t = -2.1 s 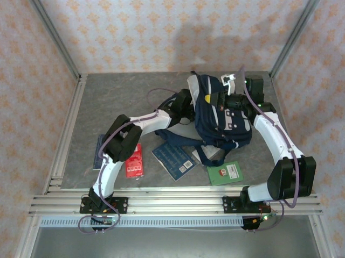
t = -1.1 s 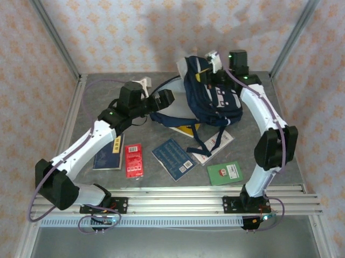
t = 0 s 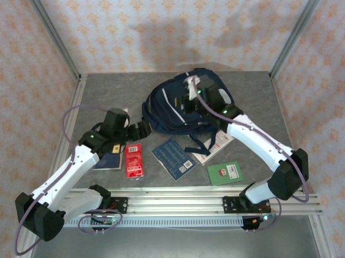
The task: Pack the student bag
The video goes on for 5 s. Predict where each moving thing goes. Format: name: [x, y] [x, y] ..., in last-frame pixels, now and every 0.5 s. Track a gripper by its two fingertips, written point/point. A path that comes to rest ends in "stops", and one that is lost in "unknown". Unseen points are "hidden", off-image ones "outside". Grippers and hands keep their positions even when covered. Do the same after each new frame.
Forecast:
red stationery packet: [134, 161] [134, 161] [134, 161] [134, 160] [133, 160] [145, 144] [146, 123] [151, 117] [155, 114] [156, 114] [148, 118]
robot's left gripper: [133, 134]/[149, 128] [131, 164]/[135, 162] [129, 167]/[129, 167] [129, 167]/[129, 167] [129, 166]/[129, 166] [126, 159]/[139, 151] [131, 148]/[141, 136] [132, 129]/[139, 119] [140, 119]/[143, 111] [143, 115]/[144, 113] [135, 117]/[135, 117]
robot's right gripper: [178, 99]/[182, 97] [151, 140]/[156, 140] [141, 146]/[148, 147] [134, 149]/[140, 151] [137, 151]/[137, 151] [150, 134]/[150, 134] [156, 116]/[156, 116] [161, 111]/[161, 111] [165, 111]/[165, 111] [168, 111]/[168, 111] [173, 113]/[177, 119]

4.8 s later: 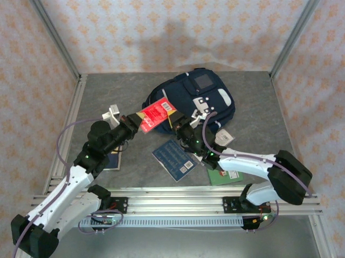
navy blue backpack: [189, 103] [189, 103] [189, 103] [190, 103] [191, 106] [194, 109] [194, 107] [194, 106] [194, 105] [195, 105] [197, 106]
red stationery packet: [156, 115] [135, 123] [128, 130] [128, 131] [131, 128] [153, 115] [169, 104] hidden hidden hidden hidden
robot's left gripper: [143, 115]/[143, 115] [125, 123]/[125, 123] [121, 127]/[122, 127] [123, 127]/[123, 127] [126, 124]/[126, 124] [147, 111]/[147, 110] [168, 99]/[169, 99] [193, 101]/[196, 98] [184, 102]/[192, 95] [160, 107]/[169, 100] [138, 127]/[148, 121]
robot's right gripper: [169, 111]/[170, 113] [174, 108]/[184, 112] [165, 117]/[178, 111] [171, 113]/[171, 113] [184, 106]/[184, 106] [196, 101]/[196, 101] [195, 96]/[195, 96] [194, 92]/[194, 92] [197, 92]/[197, 92] [196, 93]/[196, 93] [178, 106]/[182, 105]

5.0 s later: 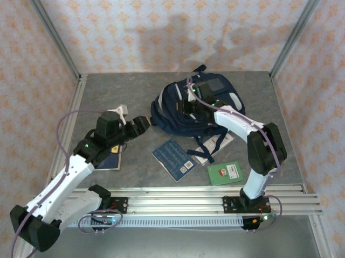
robot's left gripper: [139, 127]/[148, 121] [135, 140]/[145, 136] [149, 154]/[161, 154] [149, 152]/[162, 151] [143, 154]/[155, 152] [156, 153]/[168, 153] [156, 152]/[168, 152] [157, 154]/[169, 155] [159, 155]/[171, 156] [161, 156]/[173, 157] [162, 156]/[174, 158]
robot's right gripper: [179, 106]/[182, 105] [192, 102]/[202, 102] [218, 143]/[225, 146] [230, 142]/[231, 143] [215, 125]/[219, 127] [228, 124]/[236, 131] [228, 136]/[233, 144] [227, 140]/[230, 146] [227, 141]/[229, 145] [226, 141]/[229, 145] [220, 131]/[222, 135]

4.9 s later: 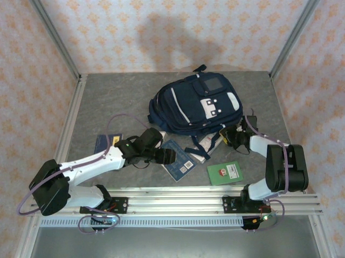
white stationery packet: [210, 145] [208, 142] [218, 137] [225, 128] [209, 111] [199, 101] [194, 98] [191, 101] [185, 104] [171, 110] [153, 120]
robot's left gripper: [162, 156]/[174, 157] [162, 157]/[174, 158] [164, 152]/[176, 153] [161, 143]/[174, 143] [165, 125]/[176, 116] [169, 122]/[176, 109] [174, 120]/[180, 108] [176, 109]/[179, 102] [175, 105]/[176, 103] [158, 107]/[159, 105] [127, 122]/[128, 121]
robot's right gripper: [221, 133]/[223, 137] [220, 132]/[221, 133] [233, 130]/[233, 130] [241, 117]/[241, 118] [221, 100]/[221, 100] [213, 92]/[213, 93] [211, 90]/[211, 90] [207, 98]/[207, 98] [207, 100]/[207, 101] [207, 106]/[210, 112] [178, 96]/[190, 98]

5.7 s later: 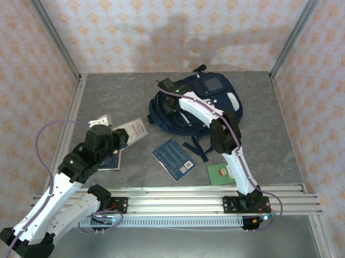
navy blue backpack: [196, 106] [197, 108] [198, 107] [198, 105] [196, 104] [195, 106] [196, 107] [197, 108] [200, 106] [204, 105] [204, 105]
white stationery packet: [127, 134] [133, 126] [146, 116] [163, 104] [168, 97] hidden hidden hidden hidden hidden hidden
robot's left gripper: [124, 132]/[125, 131] [127, 129]/[128, 128] [143, 112]/[144, 111] [163, 103]/[164, 102] [173, 91]/[174, 90] [196, 94]/[198, 93] [192, 102]/[204, 97] [169, 98]/[180, 91] [144, 107]/[157, 102] [143, 128]/[156, 125] [168, 153]/[180, 156]
robot's right gripper: [170, 108]/[179, 105] [180, 103]/[180, 103] [189, 98]/[189, 98] [199, 79]/[199, 79] [197, 80]/[197, 80] [194, 81]/[194, 81] [195, 81]/[195, 81] [196, 86]/[196, 86] [196, 78]/[196, 78] [203, 90]/[214, 90] [214, 132]/[214, 132]

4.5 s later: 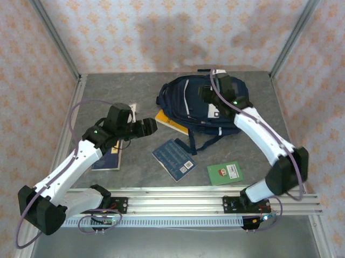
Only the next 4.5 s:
blue book with barcode: [174, 160] [174, 160] [174, 159] [172, 157] [155, 148] stops
small green notebook: [225, 173] [225, 173] [225, 173] [224, 173] [223, 174] [211, 168] [198, 162] [198, 162] [197, 162] [197, 159]
robot's left gripper: [143, 129]/[156, 125] [168, 154]/[180, 157] [189, 168]/[199, 174] [190, 166]/[199, 169] [173, 154]/[181, 155] [169, 154]/[180, 155] [174, 159]/[185, 159] [179, 159]/[190, 158] [185, 159]/[195, 158] [191, 158]/[198, 156]
robot's right gripper: [203, 90]/[214, 90] [214, 132]/[214, 132] [222, 151]/[222, 151] [223, 164]/[223, 164] [218, 169]/[218, 169] [196, 157]/[196, 157] [210, 155]/[213, 156] [213, 162]/[215, 163] [211, 161]/[213, 162] [209, 159]/[211, 160]

